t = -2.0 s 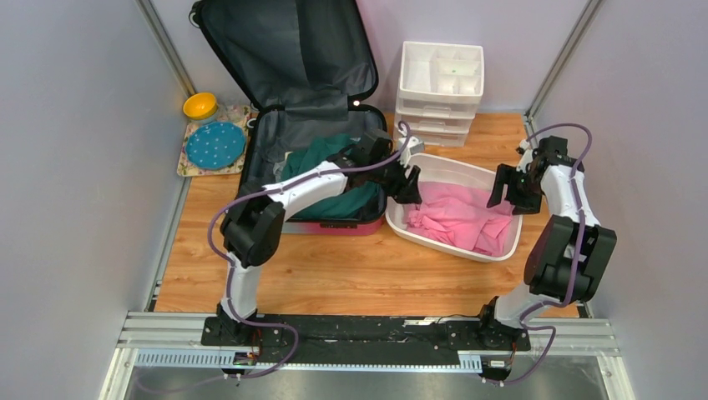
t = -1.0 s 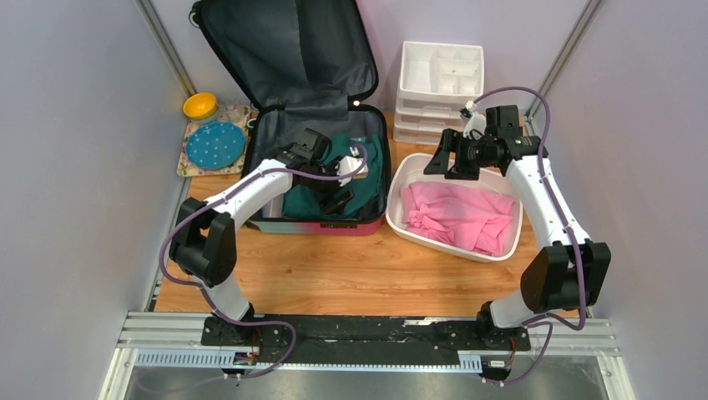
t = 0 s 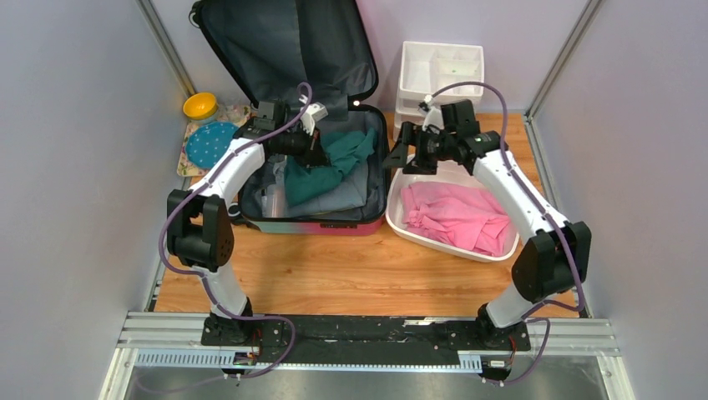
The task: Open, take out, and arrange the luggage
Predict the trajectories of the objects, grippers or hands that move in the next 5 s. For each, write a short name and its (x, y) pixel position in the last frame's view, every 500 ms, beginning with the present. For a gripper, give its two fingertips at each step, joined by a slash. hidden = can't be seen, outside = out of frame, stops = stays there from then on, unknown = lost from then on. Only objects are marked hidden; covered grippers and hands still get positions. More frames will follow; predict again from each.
dark green garment: (329, 165) (327, 165) (342, 166) (366, 171) (414, 185) (446, 198) (454, 202) stops
robot's left gripper: (332, 163)/(332, 163) (335, 164)/(335, 164) (337, 169)/(341, 173) (316, 151)/(325, 159) (317, 159)/(327, 165) (321, 163)/(330, 170) (317, 169)/(328, 175) (312, 171)/(324, 178) (307, 170)/(319, 176) (328, 183)/(335, 199) (351, 198)/(352, 214)
robot's right gripper: (383, 166)/(403, 171) (342, 156)/(364, 164) (349, 160)/(349, 161) (414, 165)/(414, 165) (466, 181)/(466, 181) (499, 202)/(499, 202) (504, 198)/(507, 198) (493, 175)/(516, 166) (462, 237)/(479, 226) (447, 173)/(467, 165) (426, 163)/(443, 164)

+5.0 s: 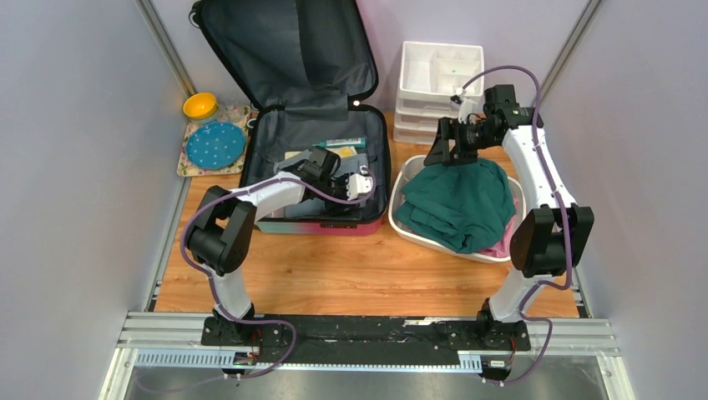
folded grey-blue jeans: (321, 186) (322, 185) (319, 185) (316, 185) (318, 183) (344, 172) (387, 172) (437, 190) (459, 210) stops
yellow printed cloth: (329, 180) (329, 180) (329, 180) (329, 180) (330, 180) (337, 180) (342, 180) stops
robot's left gripper: (351, 199)/(352, 213) (344, 195)/(344, 195) (339, 188)/(339, 188) (337, 183)/(337, 183) (337, 186)/(337, 186) (310, 173)/(316, 178) (306, 183)/(312, 187) (307, 185)/(313, 189) (317, 180)/(324, 185) (322, 156)/(332, 165) (301, 165)/(315, 172)
robot's right gripper: (426, 163)/(443, 164) (396, 165)/(415, 170) (359, 170)/(385, 180) (343, 170)/(368, 183) (343, 175)/(345, 176) (354, 151)/(354, 151) (407, 148)/(407, 148) (487, 182)/(487, 183) (486, 213)/(512, 222) (483, 161)/(510, 160) (374, 138)/(394, 124)

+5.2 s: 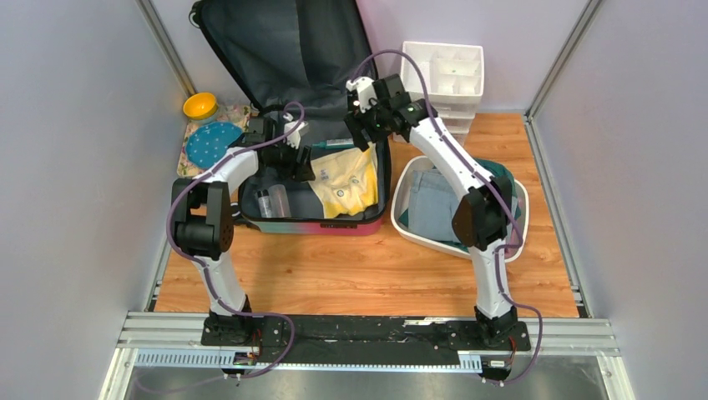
robot's left gripper: (301, 170)/(315, 177) (306, 156)/(318, 167) (314, 162)/(321, 172) (302, 166)/(302, 166) (281, 170)/(289, 174) (291, 166)/(301, 171) (290, 161)/(300, 165) (290, 165)/(300, 170) (289, 165)/(299, 170) (288, 161)/(299, 165) (294, 156)/(304, 168)
robot's right gripper: (359, 143)/(378, 128) (362, 148)/(384, 136) (366, 146)/(389, 136) (365, 148)/(387, 139) (355, 164)/(372, 154) (353, 161)/(372, 152) (349, 160)/(369, 150) (355, 157)/(375, 146) (357, 163)/(371, 155) (358, 165)/(359, 164) (338, 156)/(338, 156)

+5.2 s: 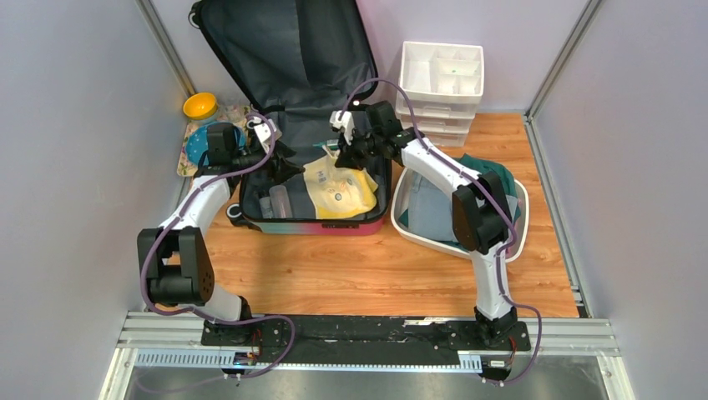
yellow printed cloth: (338, 186) (337, 194) (329, 206) (326, 205) (317, 198) (309, 193) (307, 187) (310, 181) (315, 173) (353, 184) (402, 204)
teal tube: (338, 143) (335, 156) hidden (331, 162) (331, 162) (331, 162) (332, 162) (334, 160) (334, 160) hidden hidden
clear toiletry bottles: (275, 202) (256, 207) (248, 209) (248, 209) (248, 209) (248, 209) (250, 210) (254, 213) stops
robot's left gripper: (296, 153)/(304, 168) (307, 155)/(313, 179) (317, 163)/(320, 189) (324, 183)/(324, 183) (312, 168)/(312, 168) (296, 155)/(296, 155) (295, 149)/(295, 149) (298, 144)/(298, 144) (306, 140)/(306, 140) (328, 141)/(328, 141) (384, 184)/(384, 184)
robot's right gripper: (335, 165)/(335, 165) (329, 170)/(329, 170) (323, 189)/(323, 189) (324, 188)/(324, 188) (329, 196)/(326, 174) (343, 185)/(346, 170) (360, 174)/(363, 161) (355, 182)/(357, 160) (336, 189)/(334, 175) (385, 169)/(385, 169) (455, 198)/(455, 198)

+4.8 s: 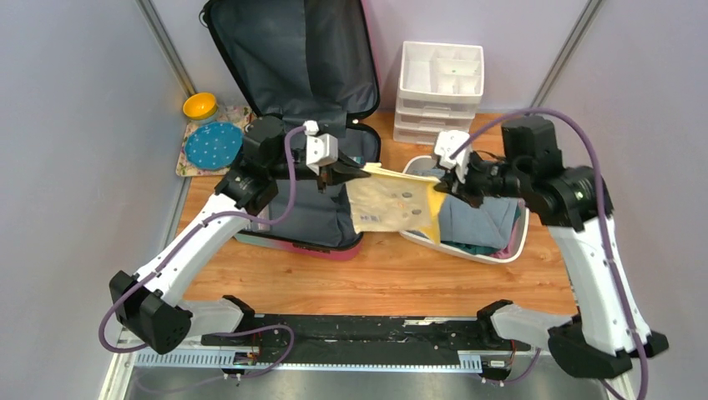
white plastic tub: (459, 210) (459, 210) (459, 210) (459, 210) (459, 210) (463, 208) (469, 206) (514, 202) stops
pink garment: (464, 220) (464, 220) (464, 220) (464, 220) (464, 220) (467, 218) (472, 216) hidden hidden (515, 212) hidden
dark green garment: (460, 206) (460, 206) (460, 206) (460, 206) (460, 206) (464, 205) (470, 204) (517, 200) (517, 200) (518, 200) (526, 201)
folded grey-blue jeans: (461, 210) (461, 210) (461, 210) (461, 210) (461, 210) (466, 207) (471, 204) (514, 200) stops
yellow printed cloth: (395, 202) (418, 209) (441, 215) (456, 216) (458, 209) (463, 208) (470, 207) (512, 199) (510, 198) (513, 194) (522, 194)
robot's left gripper: (369, 171)/(369, 171) (413, 196)/(413, 196) (442, 178)/(442, 178) (442, 171)/(442, 171) (417, 146)/(428, 165) (358, 141)/(370, 161) (341, 157)/(355, 175) (333, 153)/(348, 171) (333, 151)/(348, 168) (332, 155)/(347, 172) (332, 156)/(347, 174)
robot's right gripper: (436, 187)/(436, 186) (484, 209)/(484, 209) (508, 196)/(508, 196) (501, 184)/(501, 184) (496, 177)/(517, 162) (444, 218)/(453, 196) (442, 213)/(454, 197) (504, 197)/(526, 197) (499, 177)/(522, 174) (486, 229)/(500, 217) (483, 230)/(484, 230)

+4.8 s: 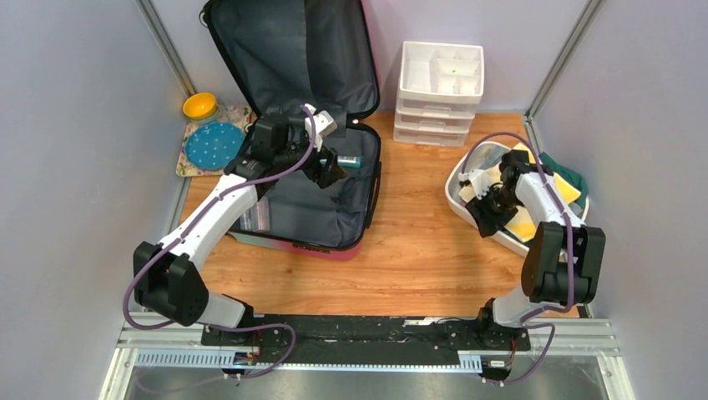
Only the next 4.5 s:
white plastic tub: (515, 201) (515, 209) (526, 184) (523, 181) (523, 180) (524, 149) (522, 140) stops
pink garment: hidden (517, 220) (526, 195) (523, 191) hidden hidden hidden hidden hidden hidden
dark green garment: (523, 198) (531, 209) (536, 186) (531, 183) (531, 182) (528, 150) (525, 141) stops
folded grey-blue jeans: (518, 199) (524, 207) (530, 182) (527, 183) (527, 180) (524, 146) (522, 139) stops
yellow printed cloth: (519, 193) (528, 196) (530, 172) (526, 170) (525, 166) (521, 133) stops
robot's left gripper: (332, 155)/(347, 173) (331, 158)/(346, 176) (330, 158)/(344, 176) (327, 159)/(342, 177) (327, 163)/(342, 181) (324, 161)/(340, 179) (322, 163)/(338, 180) (311, 159)/(328, 173) (305, 159)/(323, 172) (303, 157)/(321, 171)
robot's right gripper: (482, 235)/(492, 225) (470, 218)/(471, 217) (473, 177)/(478, 177) (491, 175)/(517, 172) (491, 242)/(511, 242) (490, 194)/(507, 197) (499, 151)/(519, 152) (446, 84)/(468, 79) (427, 91)/(443, 89) (434, 86)/(441, 85)

